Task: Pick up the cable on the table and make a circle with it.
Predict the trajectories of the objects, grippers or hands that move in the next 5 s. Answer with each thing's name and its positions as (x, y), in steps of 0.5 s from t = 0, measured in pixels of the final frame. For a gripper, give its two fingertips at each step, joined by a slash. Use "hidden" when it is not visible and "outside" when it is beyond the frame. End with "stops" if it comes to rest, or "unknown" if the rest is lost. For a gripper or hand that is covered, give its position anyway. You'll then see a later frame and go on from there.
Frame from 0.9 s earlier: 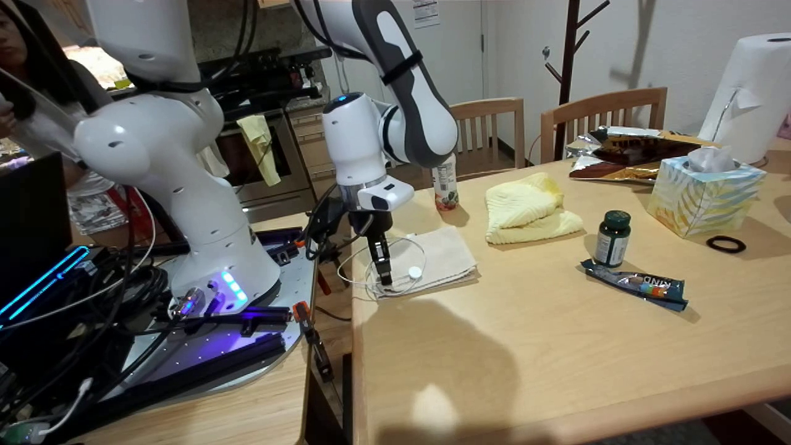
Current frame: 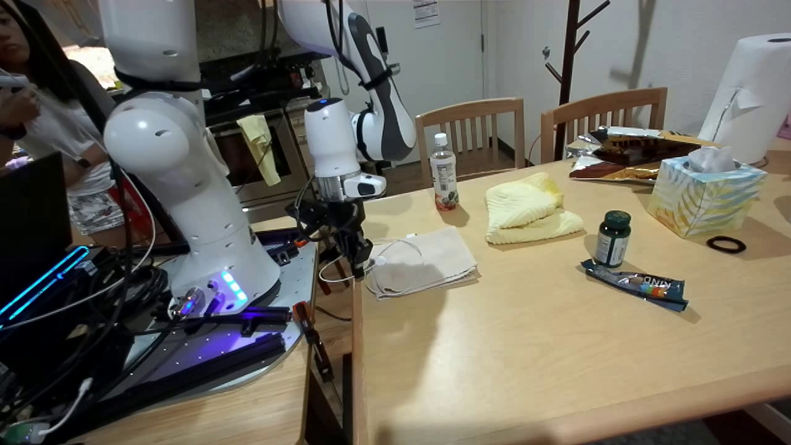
white cable: (371, 261) (373, 261) (380, 257) (387, 253) (390, 252) (389, 254) (388, 255) (382, 256) (372, 256) (365, 256) (366, 255)
gripper: (360, 276)/(359, 276) (366, 272)/(365, 272) (386, 251)/(385, 251) (416, 233)/(415, 234) (420, 223)/(420, 223) (427, 228)/(426, 229) (429, 230)/(428, 230) (406, 247)/(405, 247) (407, 244)/(390, 242) (393, 248)/(368, 238) (378, 240)/(360, 224)

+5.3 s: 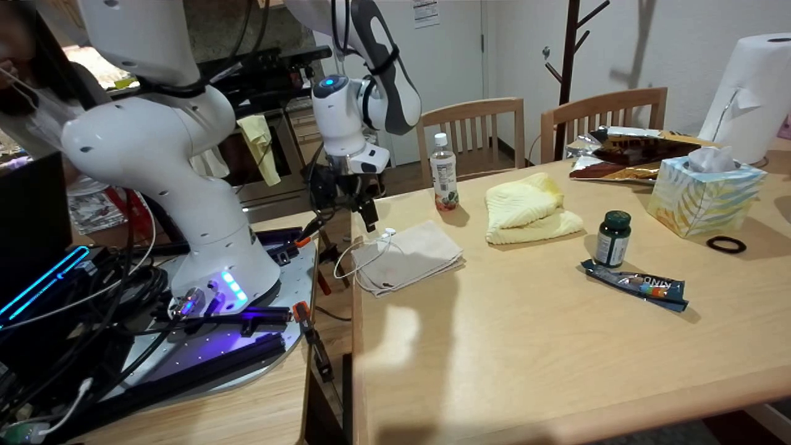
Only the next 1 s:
gripper: (371, 230)/(357, 211) (368, 219)/(362, 198) (353, 227)/(357, 205)

